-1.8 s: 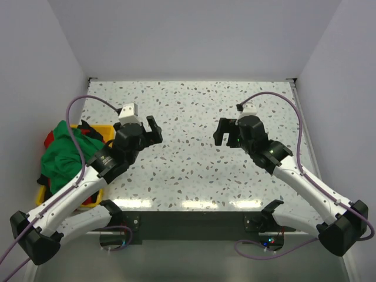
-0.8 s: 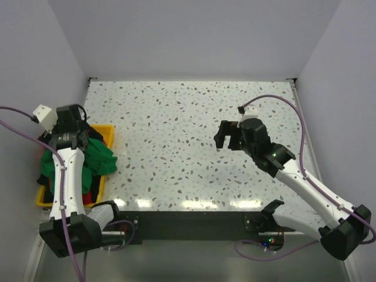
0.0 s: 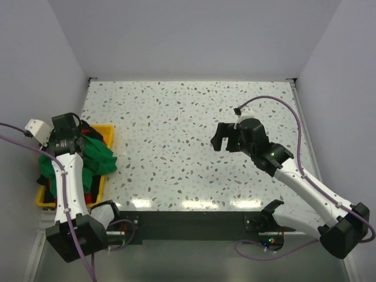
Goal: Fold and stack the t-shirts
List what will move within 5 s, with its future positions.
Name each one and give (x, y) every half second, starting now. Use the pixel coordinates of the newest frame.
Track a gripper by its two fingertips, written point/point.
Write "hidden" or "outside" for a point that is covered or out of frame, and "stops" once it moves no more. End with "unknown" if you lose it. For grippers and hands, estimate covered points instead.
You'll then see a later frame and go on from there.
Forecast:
green t-shirt: (73, 160) (83, 139) (148, 103) (192, 116) (203, 137) (204, 137) (201, 139) (184, 144) (180, 145) stops
robot's left gripper: (58, 153)/(58, 153) (43, 100)/(43, 100) (114, 30)/(114, 30) (156, 128)/(166, 125) (170, 151)/(178, 149) (196, 166)/(206, 166) (202, 164)/(202, 164) (147, 157)/(149, 156) (153, 150)/(165, 146) (195, 170)/(209, 174) (189, 178)/(189, 178)
robot's right gripper: (212, 140)/(231, 139) (210, 143)/(229, 141) (210, 139)/(230, 138) (220, 135)/(241, 136) (222, 139)/(243, 141) (237, 143)/(256, 149) (233, 143)/(251, 149) (223, 148)/(238, 152) (214, 137)/(228, 141) stops

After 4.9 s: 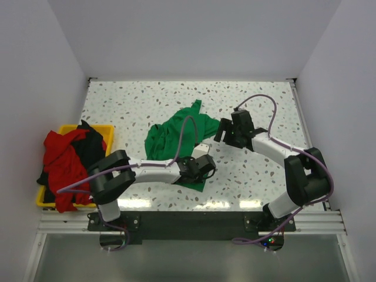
green t-shirt: (180, 145) (176, 142) (174, 141) (173, 140) (173, 139) (181, 132) (221, 127) (237, 133) (238, 135) (238, 135) (234, 132)
robot's left gripper: (197, 175)/(197, 175) (153, 166)/(153, 166) (142, 165)/(142, 165) (138, 160)/(138, 160) (137, 157)/(137, 157) (129, 112)/(129, 112) (125, 81)/(125, 81) (187, 141)/(194, 142) (196, 130)/(206, 132) (200, 131)/(208, 132) (204, 135)/(204, 135)
robot's right gripper: (215, 139)/(229, 143) (213, 136)/(226, 140) (207, 127)/(218, 131) (215, 139)/(225, 144) (217, 144)/(219, 145) (235, 112)/(235, 112) (275, 79)/(275, 79) (260, 118)/(260, 118) (256, 124)/(256, 124) stops

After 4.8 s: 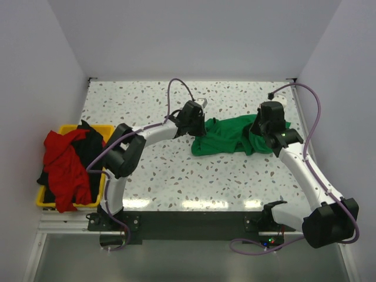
green t-shirt: (238, 135) (227, 125) (216, 115) (202, 110) (195, 97) (180, 42) (193, 102) (194, 108) (194, 108) (194, 109) (193, 114)
robot's left gripper: (205, 133)/(205, 133) (197, 120)/(197, 120) (146, 76)/(146, 76) (120, 39)/(120, 39) (128, 4)/(128, 4) (110, 8)/(110, 8) (141, 143)/(147, 139) (139, 152)/(146, 146) (142, 150)/(151, 145) (150, 150)/(150, 150) (150, 164)/(150, 164)
robot's right gripper: (255, 125)/(255, 125) (260, 120)/(261, 120) (297, 95)/(297, 95) (322, 74)/(322, 74) (268, 38)/(268, 38) (277, 46)/(277, 46) (251, 138)/(262, 144) (243, 150)/(255, 158) (245, 132)/(256, 140) (244, 132)/(254, 140) (249, 137)/(258, 145)

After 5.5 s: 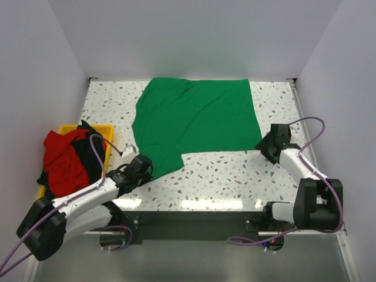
green t-shirt: (192, 120) (191, 121) (191, 122) (192, 124) (193, 128) (196, 126) (200, 120) (199, 116) (199, 114) stops
robot's left gripper: (149, 175)/(149, 175) (147, 177)/(147, 177) (147, 177)/(147, 177) (146, 179)/(146, 179) (147, 181)/(147, 181) (150, 164)/(150, 164) (153, 131)/(153, 131) (152, 113)/(152, 113) (156, 103)/(156, 103) (153, 99)/(153, 99) (151, 98)/(151, 98)
robot's right gripper: (259, 148)/(268, 157) (258, 149)/(265, 156) (259, 148)/(263, 152) (262, 152)/(262, 152) (266, 158)/(266, 158) (264, 157)/(264, 157) (260, 135)/(260, 135) (259, 125)/(259, 125) (264, 130)/(264, 130) (265, 124)/(265, 124) (263, 120)/(263, 120)

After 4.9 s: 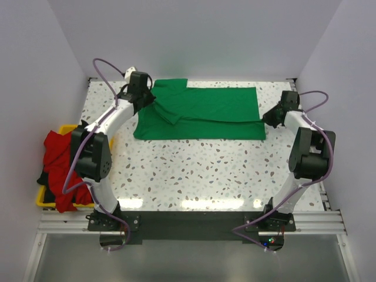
green t-shirt: (199, 112) (199, 112) (199, 112) (199, 112) (199, 112) (196, 123) (194, 134) (196, 141) stops
robot's left gripper: (151, 99)/(151, 99) (146, 104)/(154, 99) (143, 122)/(149, 118) (152, 119)/(153, 118) (150, 131)/(150, 131) (138, 146)/(138, 146) (131, 161)/(131, 161) (133, 131)/(136, 129) (155, 80)/(164, 79) (162, 92)/(171, 93) (169, 94)/(173, 95)
robot's right gripper: (263, 120)/(263, 120) (260, 114)/(263, 118) (258, 121)/(263, 127) (250, 120)/(255, 125) (247, 126)/(252, 132) (248, 138)/(252, 144) (248, 153)/(252, 159) (251, 137)/(257, 143) (247, 105)/(253, 110) (246, 96)/(252, 100) (246, 100)/(251, 104)

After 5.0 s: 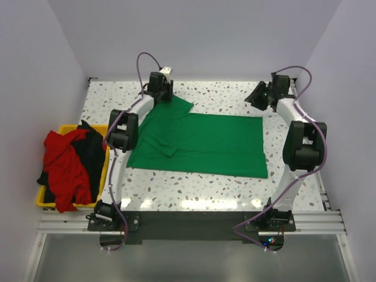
green t-shirt: (196, 141) (196, 141) (196, 141) (196, 141) (196, 141) (196, 140) (196, 141) (197, 145) (197, 151) stops
robot's left gripper: (169, 94)/(173, 95) (170, 94)/(171, 94) (170, 92)/(171, 92) (170, 93)/(171, 93) (170, 92)/(170, 92) (168, 85)/(168, 85) (163, 91)/(163, 91) (154, 113)/(154, 113) (149, 129)/(149, 129) (146, 132)/(146, 132) (144, 143)/(144, 143)
robot's right gripper: (246, 100)/(251, 104) (253, 108)/(259, 112) (256, 115)/(261, 118) (259, 115)/(263, 118) (261, 117)/(261, 117) (262, 117)/(262, 117) (264, 118)/(265, 118) (265, 130)/(265, 130) (265, 137)/(266, 137) (266, 142)/(266, 142) (267, 147)/(267, 147)

